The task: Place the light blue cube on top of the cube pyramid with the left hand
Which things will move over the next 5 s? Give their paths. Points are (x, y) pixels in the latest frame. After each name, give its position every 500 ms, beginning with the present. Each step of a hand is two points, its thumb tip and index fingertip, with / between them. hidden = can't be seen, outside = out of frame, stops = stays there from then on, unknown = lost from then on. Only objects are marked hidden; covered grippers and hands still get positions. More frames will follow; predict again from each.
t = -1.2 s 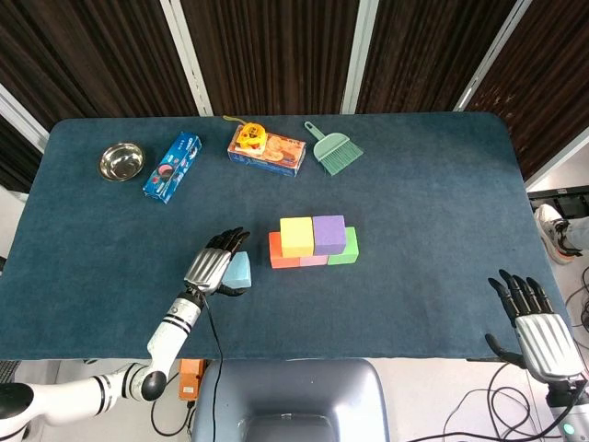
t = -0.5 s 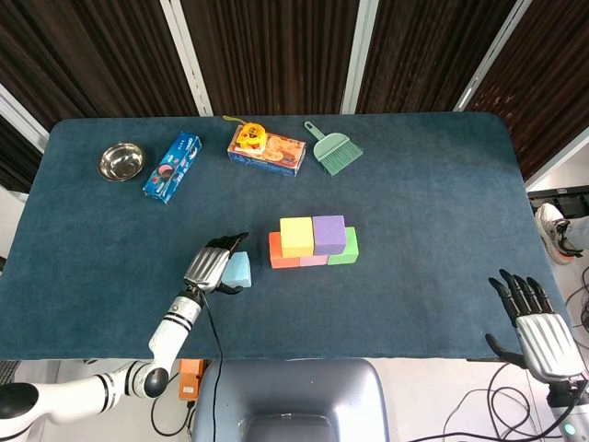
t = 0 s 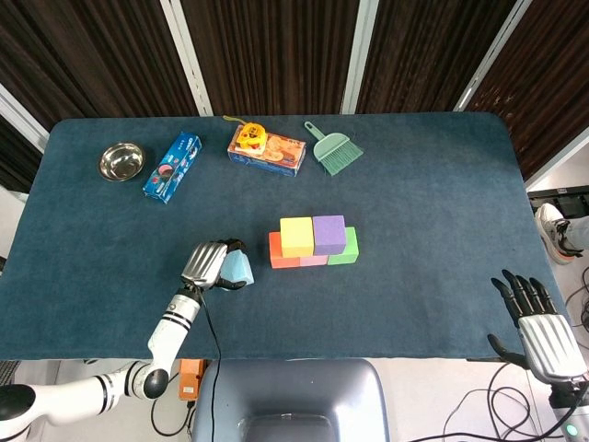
light blue cube: (237, 270) (238, 252) (260, 231) (295, 219) (312, 213) (316, 213) (315, 217) (315, 222) stops
left robot hand: (247, 283)/(246, 251) (248, 268)/(245, 233) (272, 249)/(273, 212) (307, 238)/(313, 199) (324, 230)/(331, 193) (327, 230)/(335, 194) (326, 234)/(333, 198) (327, 238)/(332, 201) stops

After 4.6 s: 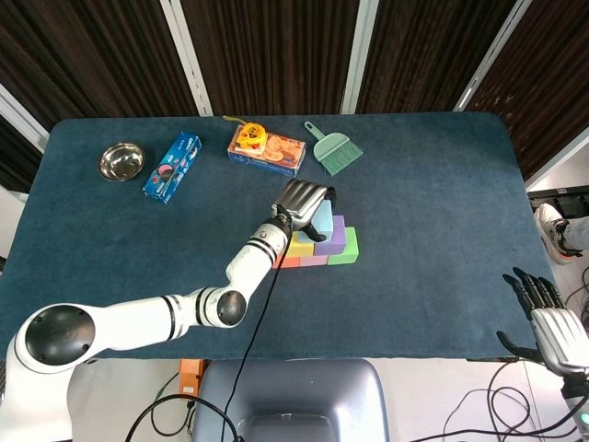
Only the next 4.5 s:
left robot hand: (327, 238)/(333, 202) (328, 240)/(337, 203) (327, 239)/(336, 198) (326, 239)/(336, 194) (324, 243)/(340, 198) (326, 241)/(338, 195) (324, 241)/(336, 195) (317, 247)/(335, 191) (289, 260)/(309, 194) (144, 300)/(149, 235)

